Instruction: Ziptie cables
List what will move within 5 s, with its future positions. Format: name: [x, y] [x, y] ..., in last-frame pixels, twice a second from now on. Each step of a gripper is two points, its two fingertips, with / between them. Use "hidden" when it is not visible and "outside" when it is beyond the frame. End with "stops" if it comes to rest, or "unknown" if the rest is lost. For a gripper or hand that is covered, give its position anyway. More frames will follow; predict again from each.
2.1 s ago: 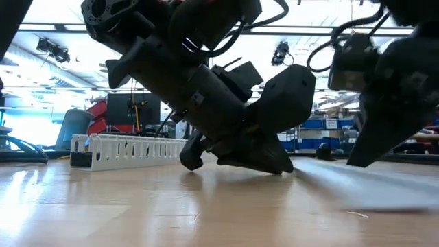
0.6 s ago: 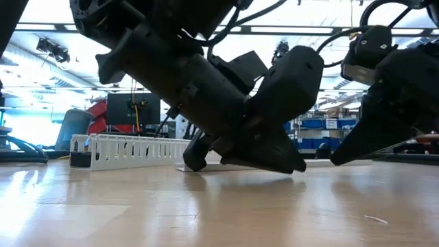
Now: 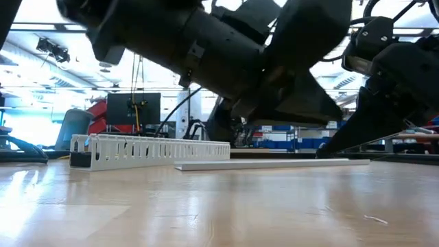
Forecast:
flat white duct cover: [272, 165] [272, 165] [272, 165] [271, 165] [278, 165] [298, 167] [302, 167] [302, 167] [301, 167] [301, 167] [294, 168]
robot's left gripper: [331, 116]/[337, 113] [267, 127]/[272, 128] [254, 137]/[266, 144] [253, 154]/[264, 159] [255, 180]/[255, 181] [296, 151]/[296, 151] [280, 141]/[280, 141] [252, 112]/[252, 112] [208, 157]/[208, 157] [211, 165]/[211, 165] [218, 166]/[218, 166]
robot's right gripper: [326, 148]/[326, 148] [377, 154]/[377, 154] [430, 158]/[430, 158] outside outside outside outside outside [429, 162]/[429, 162] [339, 164]/[339, 164] [316, 176]/[316, 176]

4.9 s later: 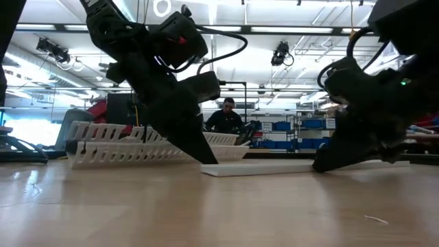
white slotted cable duct: [151, 147] [153, 151] [153, 151] [153, 151] [153, 151] [153, 151] [143, 151] [155, 152] [159, 152] stops
flat white duct cover: [300, 167] [269, 169] [269, 169] [263, 170] [283, 171] [289, 171] [280, 164] [274, 155] [279, 162] [283, 168] [282, 169]
robot's left gripper: [215, 168]/[215, 168] [218, 165]/[218, 165] [215, 161]/[215, 161] [231, 178]/[231, 178] [237, 175]/[237, 175] [239, 174]/[239, 174] [257, 185]/[257, 185] [261, 186]/[261, 186] [265, 178]/[265, 178] [265, 174]/[265, 174] [268, 173]/[268, 173]
robot's right gripper: [319, 173]/[319, 173] [303, 171]/[303, 171] [302, 170]/[302, 170] [298, 168]/[298, 168] [277, 149]/[277, 149] [307, 165]/[307, 165] [289, 165]/[289, 165] [255, 134]/[255, 134] [251, 127]/[251, 127] [293, 158]/[293, 158] [284, 171]/[284, 171]

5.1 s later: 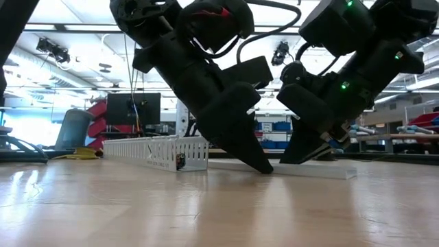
flat white duct cover: [282, 169] [306, 166] [331, 164] [335, 163] stops
robot's left gripper: [268, 173]/[268, 173] [269, 170]/[269, 170] [265, 167]/[265, 167] [273, 136]/[273, 136] [223, 77]/[223, 77] [172, 116]/[172, 116] [145, 126]/[145, 126] [130, 155]/[130, 155] [130, 128]/[130, 128] [119, 128]/[119, 128] [111, 129]/[111, 129]
robot's right gripper: [283, 170]/[283, 170] [273, 135]/[273, 135] [278, 131]/[278, 131] [310, 115]/[310, 115] [352, 111]/[352, 111] [355, 116]/[355, 116] [353, 116]/[353, 116] [368, 129]/[368, 129] [391, 90]/[391, 90] [370, 106]/[370, 106] [340, 118]/[345, 118]

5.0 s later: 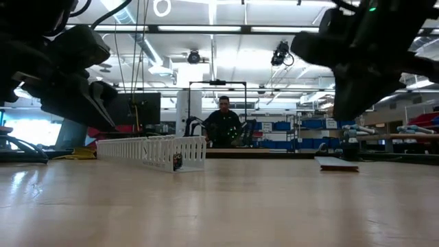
flat white duct cover: [335, 163] [335, 163] [335, 163] [335, 163] [335, 163] [336, 163] [338, 163] [339, 163] [340, 163] [345, 164] [345, 164]
robot's right gripper: [340, 118]/[345, 118] [312, 123]/[337, 125] [305, 130]/[342, 133] [313, 137]/[357, 137] [322, 148]/[365, 147] [315, 161]/[357, 163] [324, 167]/[364, 167] [336, 165]/[350, 165] [337, 165]/[351, 165] [329, 158]/[359, 157] [338, 153]/[370, 150]

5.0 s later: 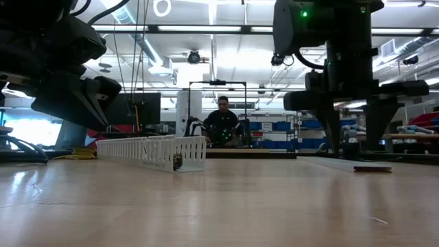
flat white duct cover: [345, 164] [345, 164] [345, 164] [340, 163] [340, 163] [340, 163] [338, 163] [338, 163] [338, 164] [318, 152] [286, 139]
robot's right gripper: [338, 153]/[370, 150] [333, 154]/[373, 151] [329, 158]/[379, 154] [334, 177]/[380, 175] [336, 180]/[382, 179] [338, 180]/[385, 180] [340, 175]/[371, 175] [340, 175]/[371, 174] [341, 173]/[372, 174] [321, 149]/[352, 153] [288, 122]/[315, 134]

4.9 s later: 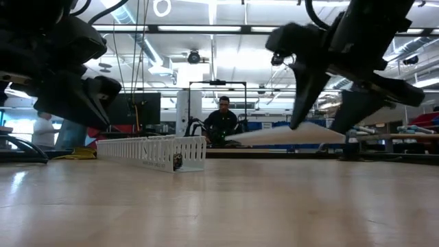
flat white duct cover: [292, 135] [263, 155] [239, 172] stops
robot's left gripper: [105, 127]/[105, 127] [134, 111]/[134, 111] [147, 103]/[147, 103] [132, 92]/[132, 92] [78, 109]/[78, 109] [79, 141]/[79, 141] [84, 144]/[84, 144] [87, 143]/[87, 143] [87, 143]/[87, 143] [88, 142]/[88, 142] [90, 140]/[90, 140]
robot's right gripper: [297, 129]/[325, 140] [286, 119]/[309, 130] [297, 117]/[313, 127] [289, 113]/[306, 122] [271, 111]/[287, 119] [202, 87]/[215, 97] [181, 89]/[196, 100] [171, 123]/[197, 135] [182, 141]/[210, 150] [181, 158]/[210, 164] [192, 175]/[220, 176]

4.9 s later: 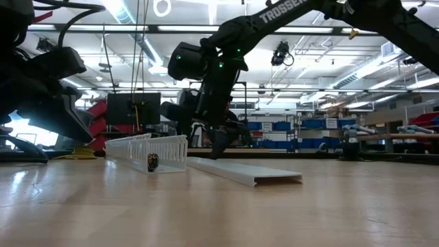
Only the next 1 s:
flat white duct cover: [239, 172] [251, 171] [262, 170]
robot's right gripper: [192, 175]/[221, 176] [205, 176]/[217, 176] [206, 169]/[209, 169]

